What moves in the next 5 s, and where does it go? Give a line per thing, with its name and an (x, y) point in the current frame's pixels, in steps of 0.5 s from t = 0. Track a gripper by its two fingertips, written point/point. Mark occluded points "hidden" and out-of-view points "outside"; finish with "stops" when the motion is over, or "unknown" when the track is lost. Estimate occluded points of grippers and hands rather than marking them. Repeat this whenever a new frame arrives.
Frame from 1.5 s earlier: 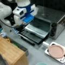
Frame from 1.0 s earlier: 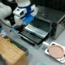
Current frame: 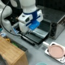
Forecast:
gripper: (30, 33)/(37, 28) (30, 37)/(37, 31) (29, 42)/(36, 35) (30, 45)/(37, 38) (32, 48)/(39, 40) (33, 53)/(39, 45) (33, 57)/(40, 49) (34, 61)/(41, 53) (36, 63)/(43, 55) outside/(46, 58) outside/(48, 62)

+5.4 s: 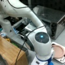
gripper: outside/(48, 64) outside/(48, 64) outside outside outside/(43, 64) outside outside outside outside outside outside

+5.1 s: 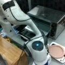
gripper: outside outside outside outside (44, 64)/(47, 60) (49, 57)/(52, 54) (53, 52)/(56, 49) (55, 49)/(58, 46) (56, 48)/(59, 45) (56, 49)/(59, 46) (56, 50)/(58, 47)

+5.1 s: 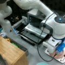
gripper: (56, 50)/(58, 47) (56, 50)/(58, 47) (54, 51)/(60, 46) (54, 51)/(60, 46) (52, 49)/(59, 44) (51, 48)/(57, 42) (50, 48)/(57, 42) (49, 51)/(54, 44) (46, 57)/(51, 49) (43, 63)/(48, 54) outside/(45, 59)

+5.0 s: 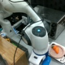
teal bowl: hidden hidden hidden (42, 64) (42, 64) (42, 64) hidden hidden hidden hidden (44, 64)
gripper: outside/(45, 59) outside/(43, 64) outside outside outside outside outside outside outside outside outside

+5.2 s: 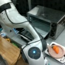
teal bowl: (44, 64) (44, 64) (47, 64) (48, 64) (48, 63) (48, 62) (48, 61) (49, 57) (51, 49) (53, 41) (55, 36)
gripper: outside outside outside outside outside outside outside (43, 64)/(43, 64) (45, 59)/(45, 58) (49, 48)/(49, 47) (48, 40)/(48, 40)

